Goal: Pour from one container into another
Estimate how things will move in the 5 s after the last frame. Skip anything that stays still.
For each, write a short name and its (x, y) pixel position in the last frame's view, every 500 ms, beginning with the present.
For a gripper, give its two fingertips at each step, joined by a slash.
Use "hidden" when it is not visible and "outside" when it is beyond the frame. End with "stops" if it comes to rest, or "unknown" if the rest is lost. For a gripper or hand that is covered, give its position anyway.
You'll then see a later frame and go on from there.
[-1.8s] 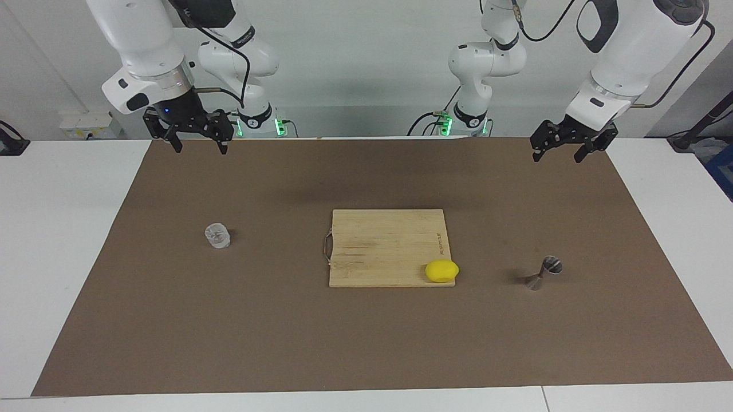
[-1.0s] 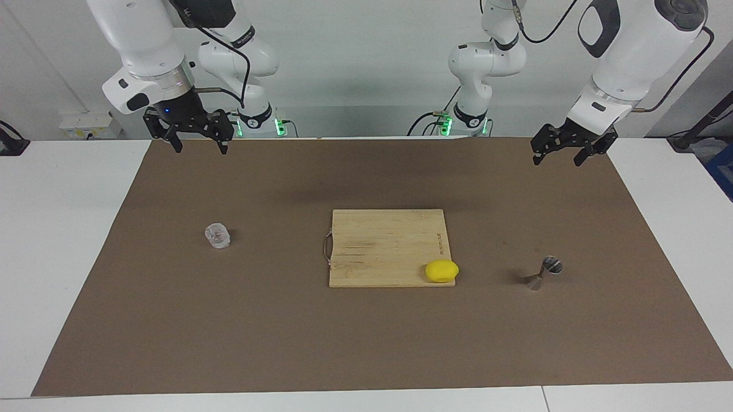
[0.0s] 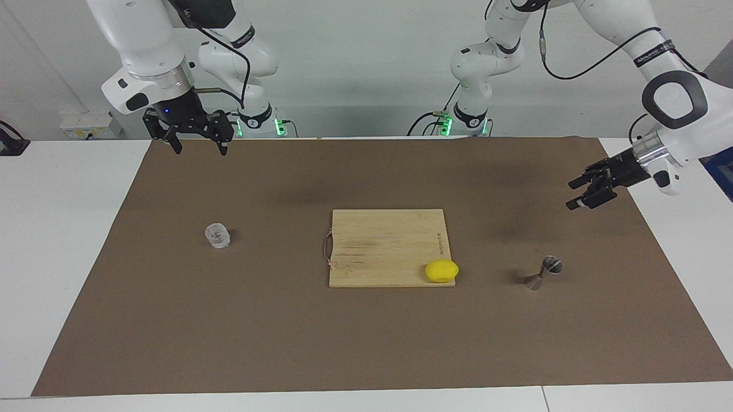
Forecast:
metal jigger: (544, 272) (544, 272) (544, 272) (544, 272) (544, 272) (544, 272) (544, 272) (544, 272) (543, 272) (541, 272) (508, 267)
robot's left gripper: (569, 206)/(571, 187) (583, 225)/(564, 200) (580, 240)/(554, 215) (571, 254)/(543, 229) (568, 265)/(540, 241) (570, 268)/(542, 244) (567, 272)/(538, 248) (564, 274)/(535, 250) (562, 273)/(537, 253) (555, 271)/(539, 258) (521, 267)/(507, 251)

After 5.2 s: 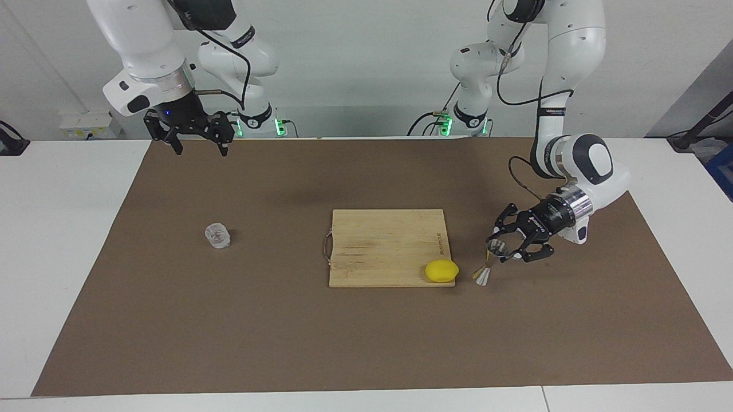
metal jigger: (489, 263) (428, 248) (382, 240) (367, 241) (359, 246) stops
robot's left gripper: (503, 259)/(490, 242) (439, 245)/(428, 227) (386, 239)/(376, 222) (370, 240)/(361, 224) (363, 246)/(354, 230) (358, 248)/(350, 233) (359, 251)/(351, 235) (371, 258)/(354, 228) (388, 242)/(370, 213) (437, 244)/(422, 217) (497, 249)/(486, 226)
robot's right gripper: (182, 151)/(223, 153) (181, 151)/(223, 153) (180, 151)/(222, 153) (178, 151)/(220, 153) (185, 159)/(217, 172) (194, 181)/(206, 206) (189, 200)/(185, 231) (190, 212)/(178, 243) (202, 217)/(188, 245) (214, 217)/(198, 243) (217, 221)/(200, 246)

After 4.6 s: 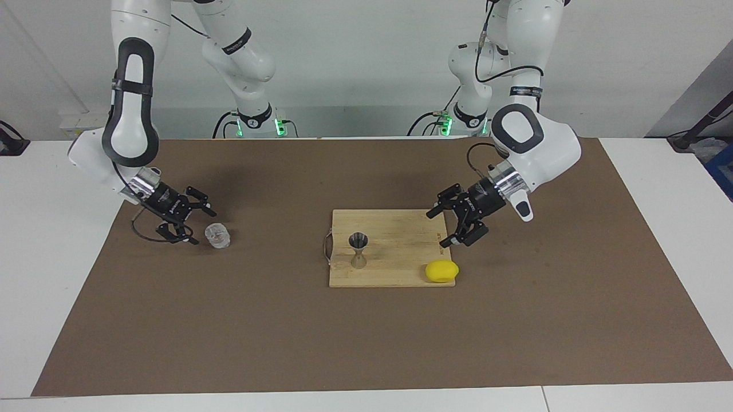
small clear glass: (218, 236) (218, 236) (218, 236) (218, 236) (216, 237) (230, 236) (262, 235) (290, 236) (313, 239) (330, 239) (332, 239)
robot's left gripper: (444, 245)/(431, 218) (509, 250)/(499, 228) (547, 250)/(549, 228) (546, 217)/(573, 206) (538, 173)/(574, 172) (541, 167)/(576, 166) (543, 156)/(579, 156) (541, 141)/(579, 141) (540, 145)/(578, 145) (546, 145)/(583, 144) (549, 145)/(585, 144)
robot's right gripper: (215, 217)/(199, 243) (217, 222)/(199, 246) (225, 225)/(206, 249) (226, 228)/(210, 248) (226, 234)/(215, 247) (231, 233)/(220, 246) (272, 228)/(266, 243) (296, 232)/(290, 247) (321, 236)/(317, 252) (330, 235)/(329, 251) (336, 231)/(337, 247)

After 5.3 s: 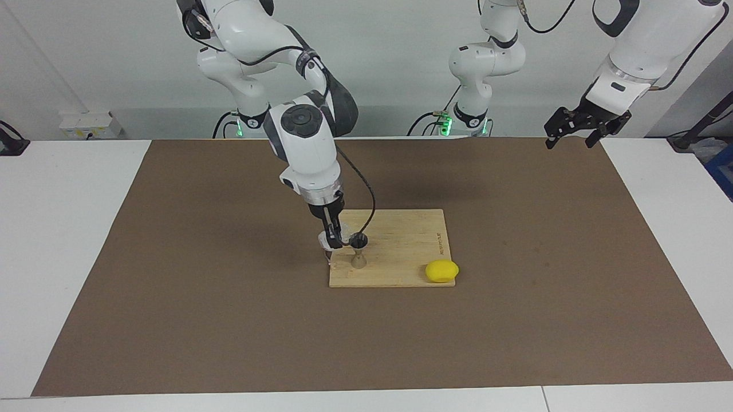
robot's right gripper: (336, 231)/(338, 247) (337, 231)/(340, 246) (337, 232)/(341, 247) (336, 234)/(341, 248) (336, 234)/(342, 248) (341, 232)/(348, 245) (341, 232)/(348, 246) (342, 231)/(349, 245) (344, 229)/(349, 244) (337, 233)/(339, 249) (325, 238)/(322, 256)

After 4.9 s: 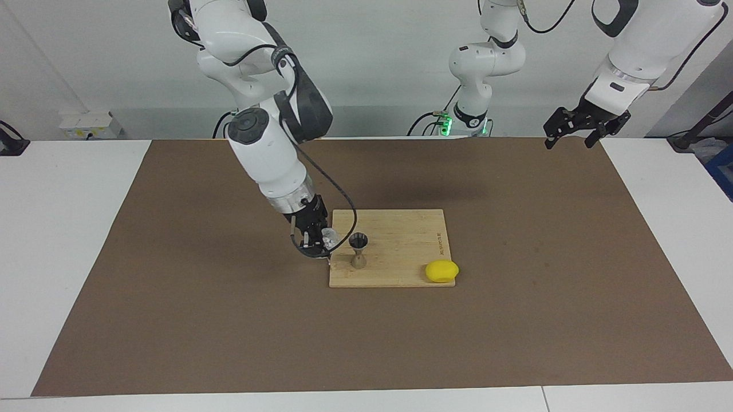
small clear glass: (326, 240) (294, 247) (259, 252) (234, 243) (224, 239) (218, 238) stops
robot's right gripper: (328, 237)/(326, 254) (296, 247)/(291, 265) (256, 245)/(251, 262) (239, 238)/(236, 254) (223, 232)/(221, 247) (221, 233)/(220, 247) (211, 225)/(208, 252) (180, 217)/(186, 239) (168, 213)/(194, 224) (206, 211)/(238, 217) (219, 202)/(252, 208)

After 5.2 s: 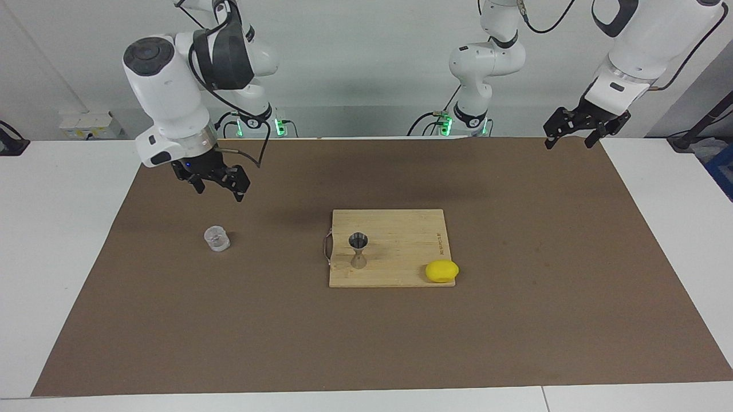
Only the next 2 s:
robot's right gripper: (203, 190)/(239, 198) (176, 164)/(217, 173) (176, 159)/(216, 168) (170, 155)/(211, 163) (172, 149)/(211, 156)

